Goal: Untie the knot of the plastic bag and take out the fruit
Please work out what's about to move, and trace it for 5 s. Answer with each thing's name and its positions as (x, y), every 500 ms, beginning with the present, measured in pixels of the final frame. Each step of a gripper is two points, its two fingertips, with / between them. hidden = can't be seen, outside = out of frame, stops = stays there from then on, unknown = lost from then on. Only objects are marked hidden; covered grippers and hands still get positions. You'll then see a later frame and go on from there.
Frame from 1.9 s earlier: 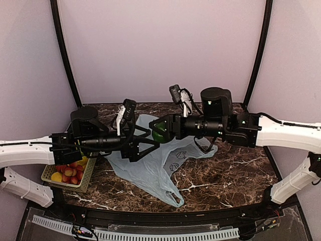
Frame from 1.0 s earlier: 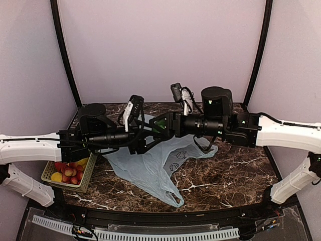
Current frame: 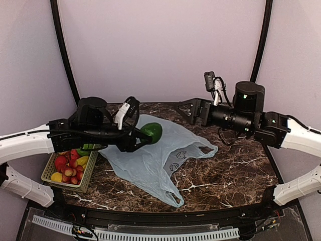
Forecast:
dark green avocado: (151, 133) (89, 121) (70, 128) (74, 133) (75, 136) stops
light blue plastic bag: (154, 153) (154, 153) (154, 153) (154, 153) (154, 153) (154, 153) (154, 153) (154, 153) (153, 154) (151, 158) (155, 171)
robot's left gripper: (143, 133)/(151, 138) (81, 123)/(90, 123) (66, 131)/(75, 129) (69, 136)/(78, 133) (68, 137)/(80, 135) (64, 135)/(78, 132) (82, 121)/(95, 121) (115, 125)/(127, 124) (132, 120)/(143, 118) (144, 133)/(154, 132) (149, 159)/(159, 160)
robot's right gripper: (175, 106)/(190, 107) (182, 118)/(199, 118) (187, 119)/(204, 120) (187, 119)/(203, 120) (186, 120)/(203, 121) (186, 120)/(203, 121) (192, 130)/(206, 130) (189, 160)/(198, 159) (178, 168)/(187, 168) (167, 154)/(176, 153) (167, 153)/(175, 151)

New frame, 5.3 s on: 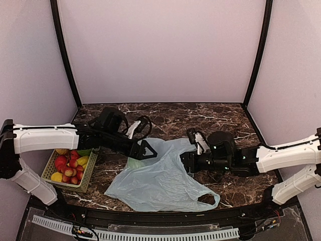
light blue plastic bag: (160, 179) (163, 179) (164, 177) (166, 178) (172, 183) (171, 182) (171, 181) (170, 180) (170, 179) (170, 179) (163, 176)
light green round fruit: (135, 162) (138, 161) (137, 160) (137, 165) (142, 174) (143, 176) (144, 177) hidden hidden hidden hidden
robot's left gripper: (145, 152)/(156, 155) (138, 141)/(153, 141) (139, 149)/(152, 150) (142, 161)/(147, 161) (153, 164)/(157, 163) (132, 160)/(145, 158) (129, 176)/(138, 174) (136, 177)/(137, 177) (139, 178)/(140, 178) (141, 177)/(142, 177) (135, 169)/(135, 169)
robot's right gripper: (172, 160)/(181, 159) (185, 167)/(196, 168) (186, 171)/(194, 172) (170, 163)/(178, 164) (160, 166)/(167, 167) (159, 170)/(167, 171) (155, 176)/(164, 176) (146, 181)/(154, 180) (142, 184)/(150, 183) (143, 184)/(148, 183) (156, 177)/(159, 177)

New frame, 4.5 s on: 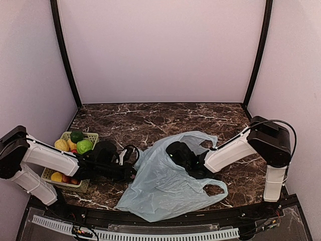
light blue plastic bag: (170, 179) (163, 176) (157, 173) (154, 172) (162, 172) (165, 169) (163, 165) stops
light green round fruit: hidden hidden hidden (130, 153) (135, 157) (137, 158) hidden hidden hidden (133, 162) hidden
robot's left gripper: (141, 177)/(142, 177) (135, 169)/(135, 169) (121, 161)/(122, 161) (126, 165)/(126, 164) (134, 170)/(134, 170) (137, 171)/(137, 171) (140, 172)/(140, 172) (130, 163)/(136, 163) (119, 152)/(130, 150) (129, 155)/(132, 154) (134, 156)/(136, 156)
robot's right gripper: (143, 184)/(148, 183) (156, 177)/(159, 177) (182, 161)/(185, 161) (172, 167)/(177, 167) (149, 168)/(156, 168) (141, 166)/(149, 166) (136, 163)/(146, 162) (136, 163)/(146, 162) (137, 164)/(146, 163) (136, 164)/(146, 162) (135, 161)/(145, 161)

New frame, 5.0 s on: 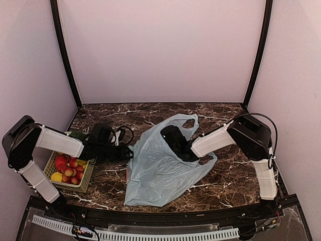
light blue plastic bag: (164, 163) (165, 164) (163, 163) (153, 159) (152, 157) (152, 159) (152, 160) (153, 160) stops
robot's left gripper: (134, 156)/(136, 156) (135, 156)/(135, 156) (131, 144)/(132, 144) (120, 139)/(120, 139) (117, 139)/(120, 139) (112, 145)/(123, 142) (126, 162)/(132, 160) (131, 162)/(133, 161) (134, 162)/(135, 162) (124, 150)/(129, 149) (127, 154)/(138, 155)
robot's right gripper: (135, 162)/(145, 161) (138, 162)/(146, 161) (146, 155)/(154, 154) (167, 163)/(172, 162) (184, 154)/(189, 153) (177, 161)/(183, 161) (153, 155)/(160, 155) (143, 157)/(151, 158) (140, 157)/(146, 158) (146, 157)/(149, 157) (147, 154)/(150, 155)

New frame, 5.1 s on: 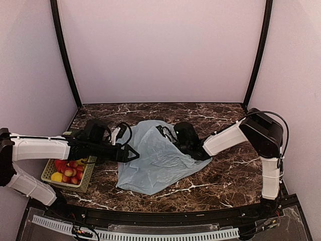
robot's left gripper: (127, 155)/(139, 156) (133, 159)/(133, 159) (124, 159)/(125, 160) (133, 166)/(137, 170) (112, 151)/(125, 151) (118, 161)/(127, 161) (126, 165)/(131, 164) (131, 166)/(132, 166) (134, 167)/(134, 168) (125, 153)/(127, 154) (112, 155)/(126, 155)
robot's right gripper: (147, 154)/(150, 155) (156, 153)/(160, 153) (175, 138)/(179, 138) (187, 151)/(190, 151) (176, 154)/(182, 153) (164, 149)/(171, 149) (147, 158)/(152, 158) (138, 157)/(146, 157) (133, 157)/(139, 156) (138, 158)/(144, 158) (143, 153)/(148, 153)

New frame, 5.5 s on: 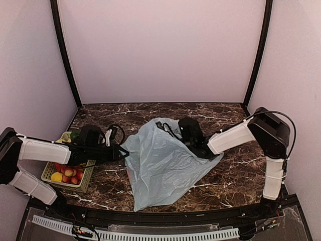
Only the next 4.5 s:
light blue plastic bag: (164, 163) (162, 163) (158, 160) (158, 159) (158, 158) (159, 161) (160, 166) (160, 170) stops
light green round fruit: hidden (143, 158) (137, 156) (144, 156) (157, 155) (161, 161) (162, 171) (165, 172) (161, 171) hidden
robot's left gripper: (126, 154)/(128, 153) (121, 149)/(121, 149) (115, 149)/(115, 149) (119, 145)/(119, 145) (138, 129)/(139, 129) (149, 135)/(150, 136) (134, 119)/(146, 124) (132, 149)/(143, 153) (141, 160)/(149, 163) (141, 159)/(149, 162)
robot's right gripper: (146, 153)/(151, 153) (159, 153)/(165, 154) (175, 153)/(177, 153) (188, 141)/(190, 141) (166, 162)/(169, 161) (151, 160)/(156, 157) (156, 160)/(168, 156) (157, 173)/(170, 169) (150, 171)/(164, 166) (151, 170)/(162, 166)

